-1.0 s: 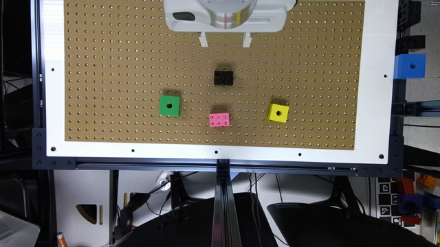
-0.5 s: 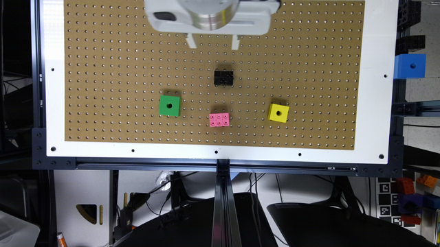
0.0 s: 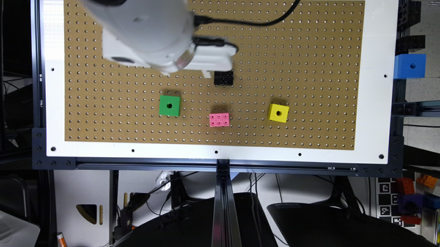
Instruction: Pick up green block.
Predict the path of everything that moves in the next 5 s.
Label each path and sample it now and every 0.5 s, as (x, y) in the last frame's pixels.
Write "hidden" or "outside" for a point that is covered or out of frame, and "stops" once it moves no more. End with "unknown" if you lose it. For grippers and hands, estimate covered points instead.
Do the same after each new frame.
gripper: (186, 72) (170, 82) (152, 85) (159, 90) (164, 93) (168, 95) (168, 104) stops

